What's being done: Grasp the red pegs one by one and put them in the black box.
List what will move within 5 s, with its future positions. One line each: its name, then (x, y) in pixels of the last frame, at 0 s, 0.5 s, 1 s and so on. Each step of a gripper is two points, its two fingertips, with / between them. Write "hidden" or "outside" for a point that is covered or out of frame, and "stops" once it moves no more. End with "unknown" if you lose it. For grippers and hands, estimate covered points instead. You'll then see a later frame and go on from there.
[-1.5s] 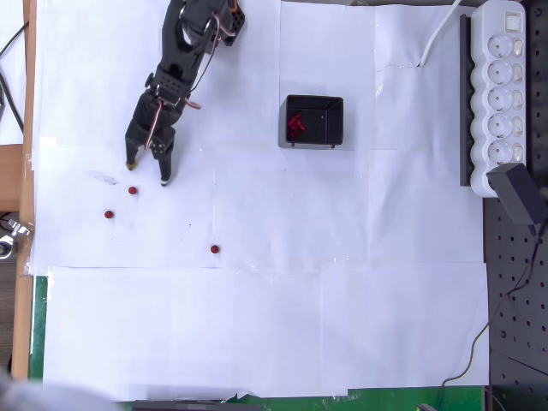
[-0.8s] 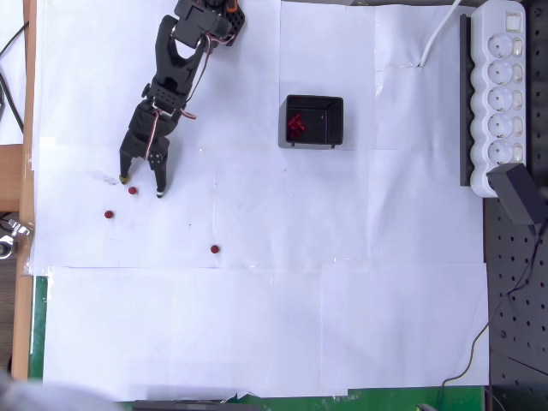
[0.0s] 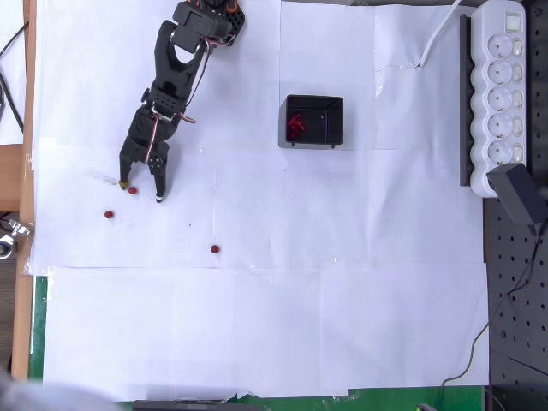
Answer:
red peg: (133, 190) (139, 186) (146, 182) (211, 159) (305, 127) (295, 126) hidden (294, 125) stops
black robot gripper: (123, 187)/(158, 201) (132, 184)/(157, 194) (140, 181)/(156, 187) (205, 159)/(217, 160) (299, 128)/(311, 127) (304, 128)/(328, 127) (301, 140)/(327, 138) (211, 187)/(237, 190) (206, 209)/(231, 212) (203, 229)/(228, 232) (204, 241)/(230, 243)

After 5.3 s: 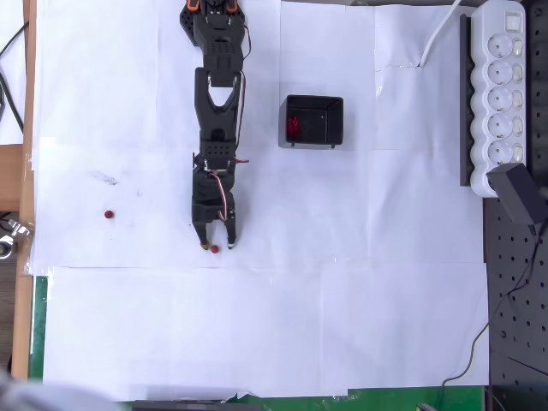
red peg: (215, 249) (215, 249) (215, 249) (216, 249) (245, 209) (287, 150) (305, 123) stops
black robot gripper: (205, 247)/(230, 248) (206, 251)/(231, 252) (208, 253)/(231, 253) (209, 252)/(226, 251) (239, 211)/(252, 209) (280, 151)/(293, 149) (299, 123)/(319, 123) (257, 134)/(288, 138) (159, 153)/(195, 164) (122, 175)/(155, 191) (114, 191)/(148, 206)

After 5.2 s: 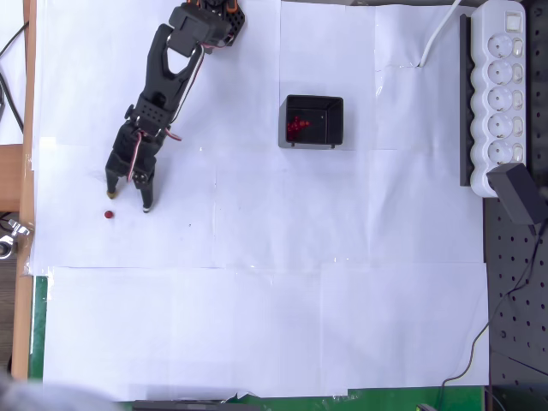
red peg: (109, 214) (109, 214) (109, 215) (110, 215) (110, 215) (107, 213) (110, 198) (215, 139) (286, 121) (302, 129) (303, 131)
black robot gripper: (111, 197)/(146, 212) (108, 202)/(141, 217) (106, 208)/(136, 222) (103, 213)/(132, 228) (99, 211)/(123, 224) (98, 210)/(113, 219) (104, 196)/(116, 201) (209, 140)/(222, 139) (280, 122)/(293, 120) (298, 122)/(321, 117) (267, 136)/(296, 135)

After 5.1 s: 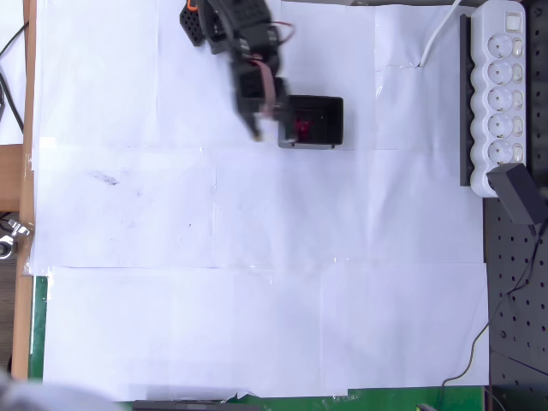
black robot gripper: (259, 140)/(289, 140) (214, 118)/(227, 119) (206, 98)/(215, 98) stops

